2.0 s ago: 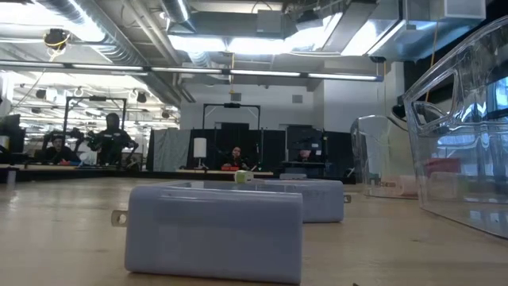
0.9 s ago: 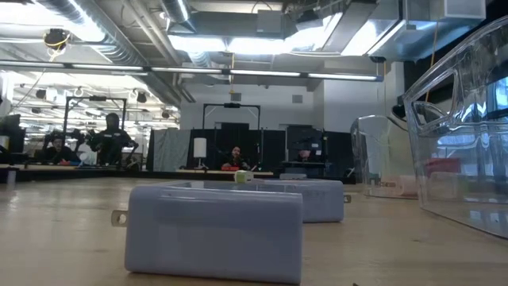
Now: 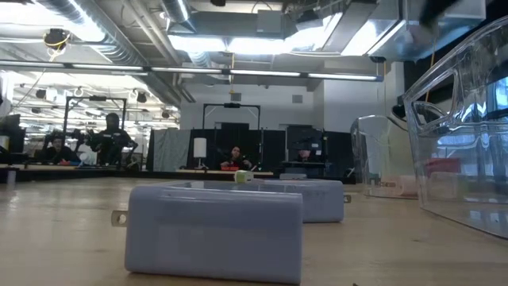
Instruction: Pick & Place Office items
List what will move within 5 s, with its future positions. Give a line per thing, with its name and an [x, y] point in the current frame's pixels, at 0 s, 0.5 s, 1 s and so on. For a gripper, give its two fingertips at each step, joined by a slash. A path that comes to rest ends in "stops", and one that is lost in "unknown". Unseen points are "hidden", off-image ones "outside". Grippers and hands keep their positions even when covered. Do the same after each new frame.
lavender USB wall charger: [298, 201] [298, 201] [298, 201] [298, 201] [298, 201] [298, 201] [301, 201] [303, 201] [337, 148] [345, 93] [337, 63]
robot's left gripper: outside [258, 48]/[281, 7] [240, 119]/[274, 74] [268, 117]/[281, 76] [274, 134]/[285, 121] [282, 173]/[295, 173] [286, 189]/[296, 185] [276, 197]/[284, 200] [292, 178]/[303, 178] [340, 73]/[364, 68] [283, 21]/[306, 21]
robot's right gripper: [420, 24]/[415, 31] [438, 131]/[438, 130] [415, 145]/[422, 145] [431, 149]/[440, 152] [387, 93]/[405, 110] [356, 55]/[374, 75] [356, 57]/[372, 75] [359, 58]/[373, 76] [361, 59]/[373, 76] [362, 55]/[375, 73] outside/[372, 24]

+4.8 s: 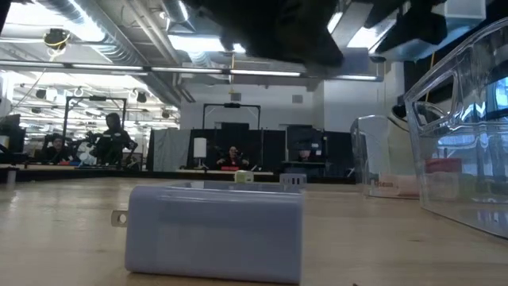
lavender USB wall charger: [337, 63] hidden hidden hidden hidden hidden hidden hidden hidden [411, 51] [417, 96]
robot's left gripper: [317, 61]/[341, 60] outside outside outside outside outside outside outside outside [302, 24]/outside [300, 28]/outside
robot's right gripper: [366, 31]/[377, 53] outside outside outside outside outside outside outside outside [396, 49]/[402, 57] [417, 102]/[423, 102]

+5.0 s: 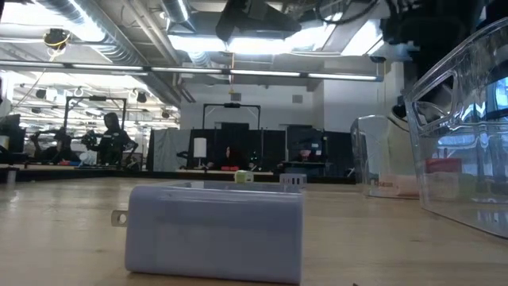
lavender USB wall charger: [418, 98] [417, 140] [408, 160] [401, 166] stops
lavender USB wall charger: [214, 233] [214, 233] [214, 233] [214, 233] [214, 233] [214, 233] [219, 228] [271, 127] hidden hidden hidden
robot's left gripper: [301, 28]/outside [314, 23]/outside [317, 20]/outside [280, 43]/outside [250, 103]/[206, 41] [261, 177]/[231, 166] [248, 227]/[230, 249] [273, 166]/[281, 159] outside outside outside
robot's right gripper: [420, 105]/[424, 105] [446, 147]/[449, 145] [436, 156]/[443, 154] [430, 152]/[443, 149] [396, 114]/[411, 120] [399, 111]/[411, 118] [400, 111]/[410, 118] [400, 112]/[410, 118] [394, 110]/[406, 117] [377, 102]/[391, 113] [338, 73]/[352, 96]

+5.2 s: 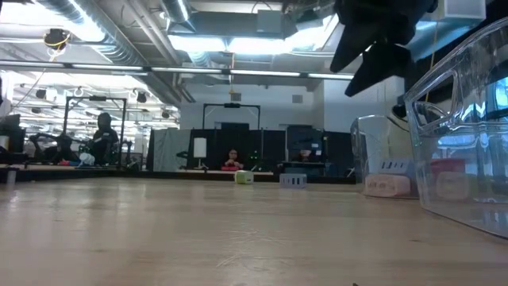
lavender USB wall charger: [400, 168] [400, 168] [400, 168] [400, 168] [400, 168] [400, 168] [400, 168] [400, 168] [400, 168] [400, 168] [410, 182]
lavender USB wall charger: hidden hidden [284, 21] [274, 41] [274, 43] [283, 30] [310, 40] [372, 69] [433, 98] [433, 145] [427, 172]
robot's left gripper: outside outside [296, 4]/outside [262, 59]/[282, 47] [266, 61]/[281, 56] [282, 38]/[297, 34] [282, 34]/[297, 30] [282, 34]/[303, 22] [265, 58]/[287, 47] [263, 64]/[285, 54] [254, 100]/[276, 95]
robot's right gripper: [333, 71]/[347, 94] [314, 70]/[333, 93] [321, 63]/[337, 93] [321, 38]/[336, 68] [292, 25]/[309, 63] [276, 11]/[290, 50] [281, 22]/[286, 37] [312, 53]/[317, 65] [421, 103]/[426, 108] [440, 138]/[450, 139] [430, 129]/[438, 133]

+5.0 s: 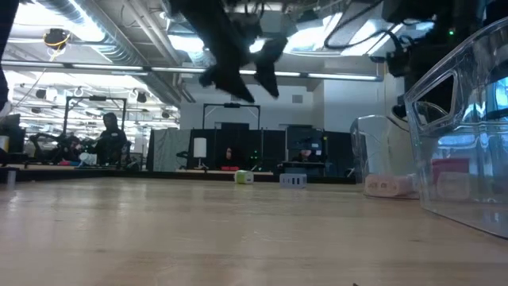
small green and white charger: [244, 177] [244, 177] [244, 177] [247, 177] [253, 174] [275, 121] [292, 62] [297, 20] [297, 10] [284, 28] [277, 42]
robot's left gripper: [254, 100]/[276, 95] [236, 143]/[256, 141] [238, 168]/[255, 166] [242, 178]/[257, 176] [245, 177]/[253, 176] [274, 137]/[280, 132] [296, 34]/[302, 27] [297, 9]/[304, 2] [296, 6]/outside [281, 27]/[288, 19] [269, 43]/[274, 44]
robot's right gripper: [430, 129]/[438, 133] [392, 110]/[400, 112] [354, 104]/[370, 112] [353, 106]/[371, 114] [353, 106]/[371, 114] [348, 104]/[367, 112] [338, 96]/[355, 106] [331, 91]/[349, 102] [321, 71]/[335, 93] [325, 56]/[327, 80] [292, 21]/[303, 58]

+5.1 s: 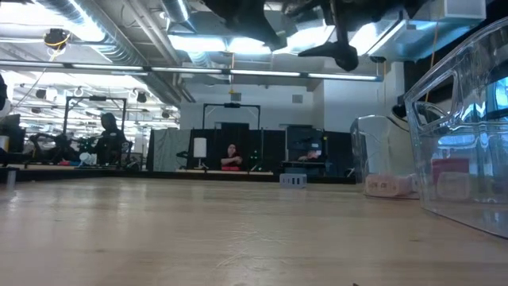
small green and white charger: [278, 43] [287, 38] [287, 38] [319, 61] [397, 105] [408, 123] hidden hidden hidden hidden hidden
robot's left gripper: [271, 44]/[276, 45] [282, 38]/[287, 38] [282, 38]/[288, 38] [278, 40]/[289, 37] [266, 54]/[280, 49] [260, 89]/[275, 83] [270, 128]/[288, 123] [271, 135]/[290, 130] [279, 155]/[305, 147] [282, 176]/[307, 173] [281, 184]/[303, 185]
robot's right gripper: [289, 18]/[299, 55] [278, 21]/[287, 56] [281, 33]/[284, 47] [303, 51]/[308, 63] [401, 101]/[406, 107] [408, 133]/[414, 141] [403, 145]/[411, 153] [400, 128]/[410, 141] [379, 68]/[385, 82] [378, 64]/[384, 78] [378, 64]/[383, 78]

